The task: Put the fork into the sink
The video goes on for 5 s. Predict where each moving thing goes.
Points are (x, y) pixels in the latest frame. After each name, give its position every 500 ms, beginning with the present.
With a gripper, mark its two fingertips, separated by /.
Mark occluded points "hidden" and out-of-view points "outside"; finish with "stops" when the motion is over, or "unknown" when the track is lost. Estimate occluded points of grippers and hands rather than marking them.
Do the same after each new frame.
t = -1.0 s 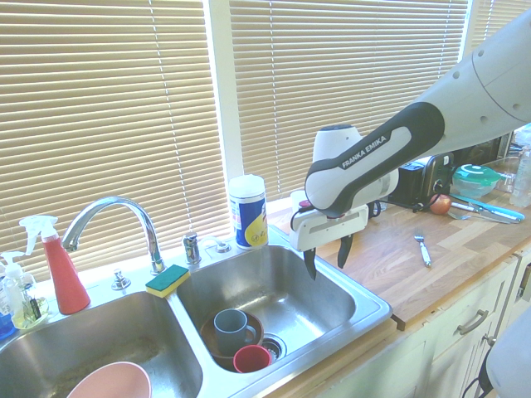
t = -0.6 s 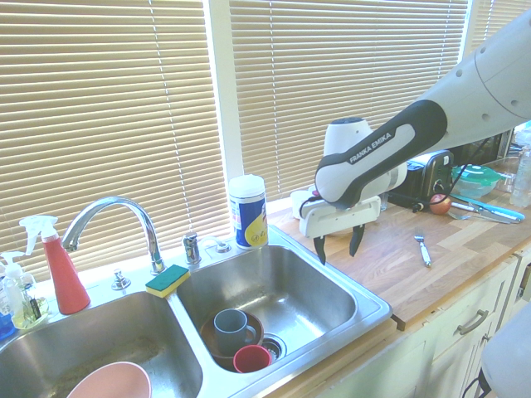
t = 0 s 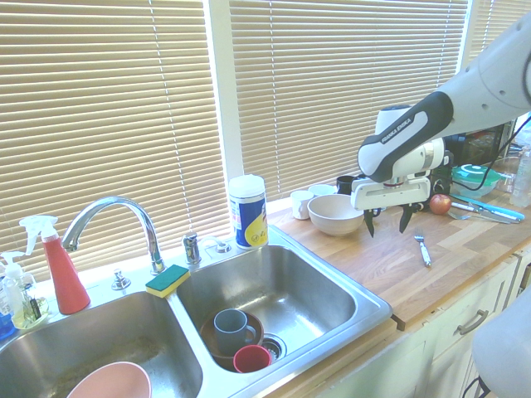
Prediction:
metal fork: (423, 248) (423, 248) (423, 248) (423, 248) (423, 248) (421, 248) (419, 247) (378, 233) (324, 224) (287, 278) (285, 317)
robot gripper: (373, 237)/(401, 233) (394, 239)/(424, 239) (400, 246)/(430, 247) (401, 253)/(431, 255) (408, 252)/(429, 253) (416, 253)/(424, 254) (417, 251)/(423, 251) (375, 235)/(382, 234) (321, 225)/(328, 223) (287, 282)/(293, 281) (284, 320)/(290, 318)

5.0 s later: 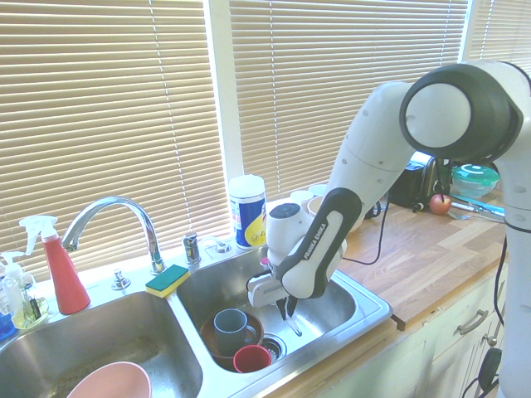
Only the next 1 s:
metal fork: (285, 317) (286, 333) (288, 339)
robot gripper: (284, 320)/(290, 318) (287, 341)/(293, 337) (290, 350)/(299, 346)

